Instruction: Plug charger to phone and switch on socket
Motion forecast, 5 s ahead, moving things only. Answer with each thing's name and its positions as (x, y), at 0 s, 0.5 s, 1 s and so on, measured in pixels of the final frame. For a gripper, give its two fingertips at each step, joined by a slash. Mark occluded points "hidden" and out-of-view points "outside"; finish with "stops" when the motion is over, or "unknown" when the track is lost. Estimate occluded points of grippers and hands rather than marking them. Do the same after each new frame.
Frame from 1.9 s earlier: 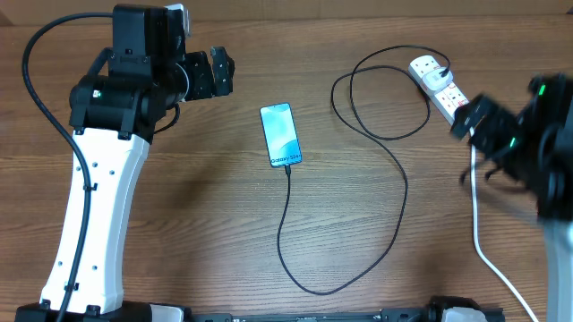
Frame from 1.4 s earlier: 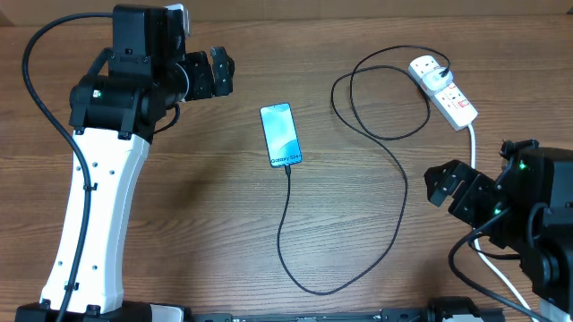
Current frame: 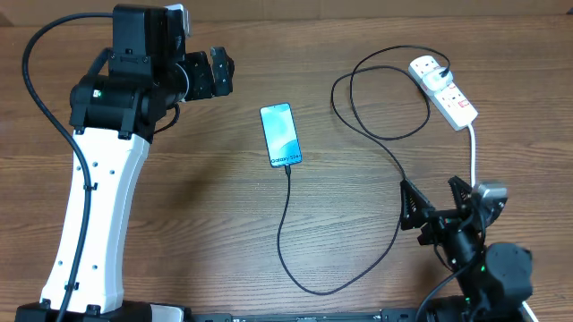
robot's left gripper: (179, 75)/(229, 67) (179, 75)/(229, 67) (179, 75)/(229, 67) (179, 75)/(229, 67) (179, 75)/(229, 67) (179, 75)/(229, 67) (178, 80)/(228, 72) (172, 101)/(222, 92) (165, 139)/(215, 135) (145, 165)/(196, 164) (138, 180)/(191, 180)

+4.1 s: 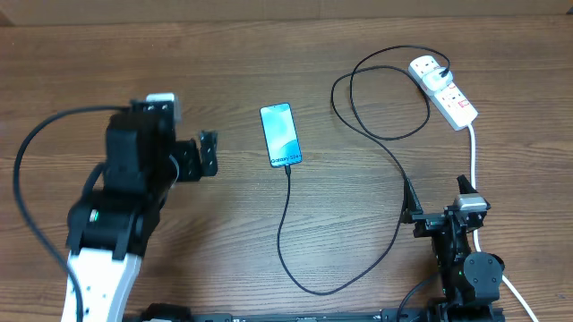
robot's left gripper: (159, 141)/(211, 138) (140, 172)/(193, 172) (140, 177)/(193, 178) (142, 177)/(195, 180) (137, 187)/(187, 183) (139, 192)/(188, 186) stops

